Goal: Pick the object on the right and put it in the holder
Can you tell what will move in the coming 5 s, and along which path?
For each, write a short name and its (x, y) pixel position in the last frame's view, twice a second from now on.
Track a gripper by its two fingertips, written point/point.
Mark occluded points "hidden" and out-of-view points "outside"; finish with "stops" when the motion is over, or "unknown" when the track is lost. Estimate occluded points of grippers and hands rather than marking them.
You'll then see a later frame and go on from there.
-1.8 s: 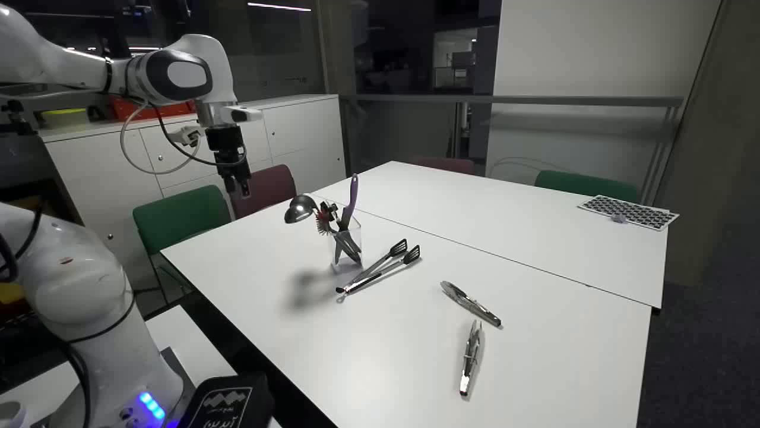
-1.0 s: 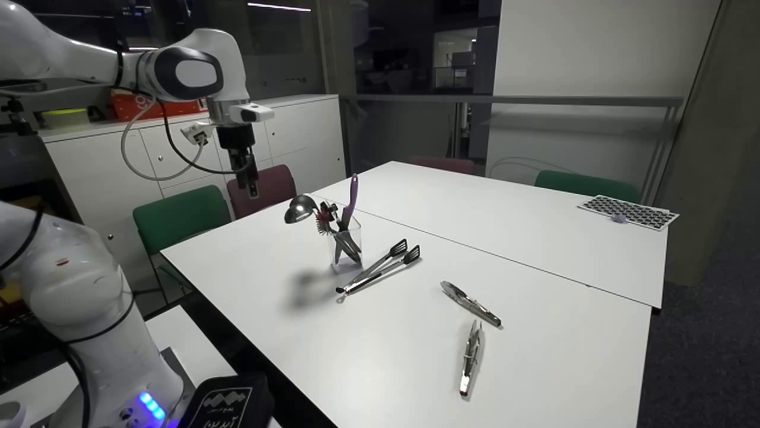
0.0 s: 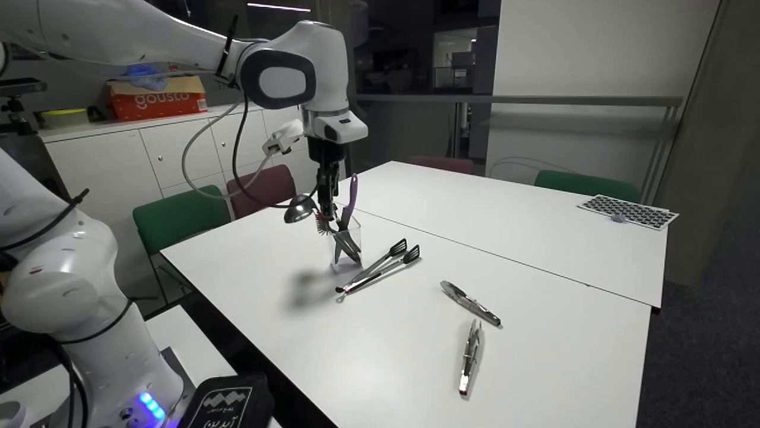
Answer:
gripper: (329, 217)/(335, 198) (334, 218)/(340, 199) (363, 228)/(368, 215) (375, 231)/(381, 214) (380, 236)/(389, 220) (407, 300)/(425, 287) (417, 302)/(444, 293) (419, 299)/(447, 290) (434, 303)/(466, 301) (467, 331)/(507, 337) (466, 354)/(510, 368)

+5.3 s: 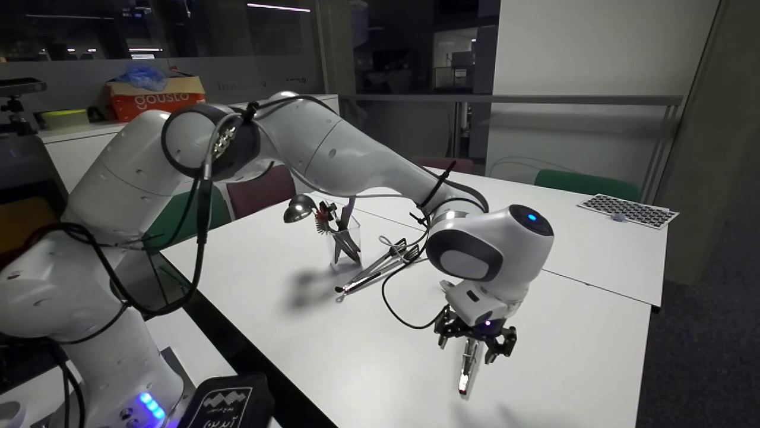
gripper: (444, 349)/(486, 363) (427, 334)/(465, 349) (433, 338)/(470, 355) (449, 352)/(487, 372) (452, 363)/(491, 381) (455, 369)/(494, 385) (456, 373)/(495, 387) (452, 383)/(491, 394) (447, 385)/(478, 393) (452, 382)/(460, 384) (450, 375)/(464, 379)

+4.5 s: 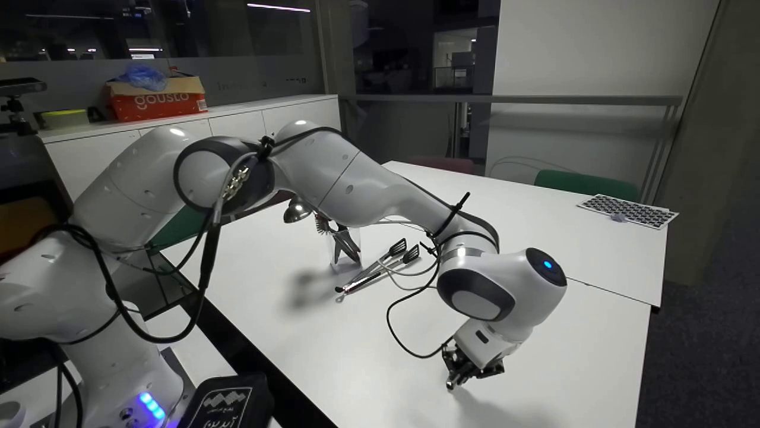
gripper: (452, 382)/(459, 384) (450, 374)/(465, 379) (440, 364)/(475, 375) (435, 354)/(472, 369) (448, 354)/(486, 373) (453, 362)/(492, 382) (448, 368)/(488, 390) (439, 368)/(477, 389) (437, 365)/(475, 385) (442, 370)/(471, 385) (454, 375)/(465, 381)

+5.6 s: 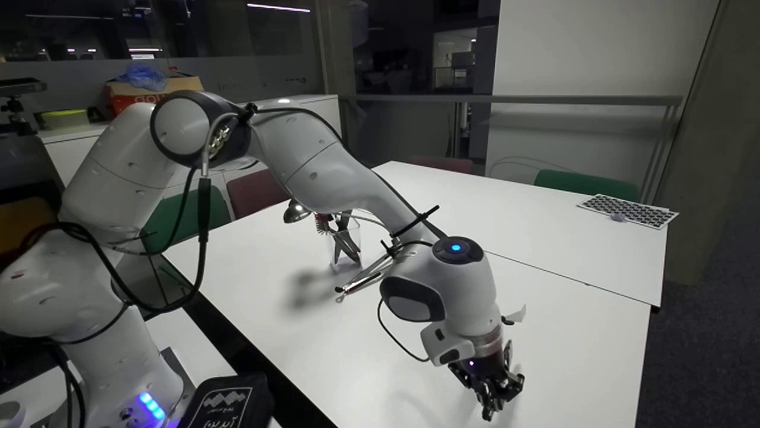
silver metal tongs: (499, 378) (494, 379) (462, 363) (443, 325) (426, 290) (414, 264) (402, 259) (391, 259) (391, 259) (400, 250) (397, 232)
gripper: (487, 404)/(498, 408) (487, 404)/(499, 405) (460, 392)/(473, 391) (436, 357)/(449, 353) (418, 316)/(430, 311) (407, 291)/(417, 285) (395, 281)/(405, 275) (382, 285)/(391, 280) (382, 285)/(391, 280) (402, 288)/(412, 282) (402, 224)/(412, 215)

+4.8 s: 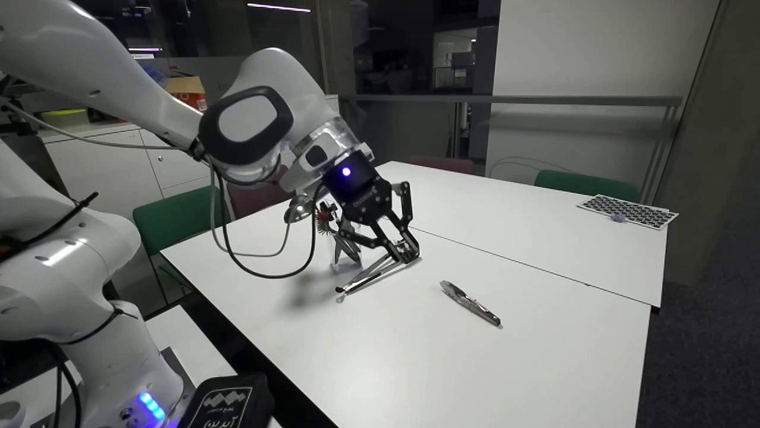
silver metal tongs: (406, 245) (384, 213) (363, 181) (352, 170) (348, 173) (345, 177) (351, 188) (358, 200) (363, 209) (366, 211) (369, 200)
gripper: (407, 259)/(417, 250) (389, 179)/(396, 169) (363, 153)/(368, 146) (348, 152)/(352, 146) (349, 160)/(352, 155) (352, 163)/(354, 159) (360, 174)/(361, 170) (370, 187)/(372, 183) (376, 201)/(378, 198) (380, 202)/(382, 198) (376, 183)/(378, 179)

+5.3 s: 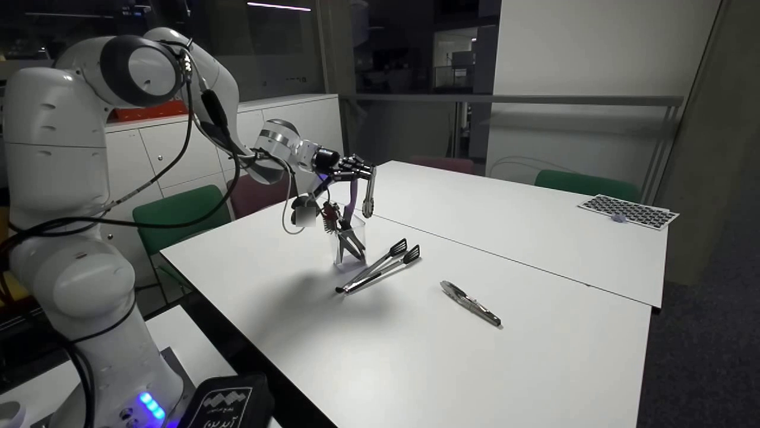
silver metal tongs: (370, 193) (362, 196) (354, 199) (354, 202) (353, 212) (359, 224) stops
gripper: (373, 176)/(376, 173) (369, 177)/(372, 173) (359, 182)/(362, 179) (359, 186)/(362, 183) (361, 197)/(364, 195) (359, 199)/(367, 193) (354, 191)/(367, 180) (355, 158)/(367, 141) (372, 161)/(386, 138) (402, 160)/(417, 130) (415, 207)/(436, 173)

